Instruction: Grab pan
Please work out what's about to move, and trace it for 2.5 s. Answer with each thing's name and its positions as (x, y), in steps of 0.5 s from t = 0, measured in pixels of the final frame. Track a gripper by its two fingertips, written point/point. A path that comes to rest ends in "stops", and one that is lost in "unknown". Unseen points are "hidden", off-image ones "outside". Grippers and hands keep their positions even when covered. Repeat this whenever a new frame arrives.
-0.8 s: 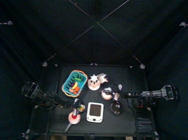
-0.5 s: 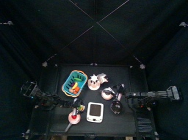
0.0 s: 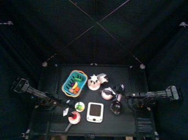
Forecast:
robot's left gripper: (76, 110)/(74, 116) (79, 101)/(78, 106) (76, 97)/(74, 104) (77, 100)/(75, 106) (78, 101)/(77, 107) (76, 106)/(75, 112)

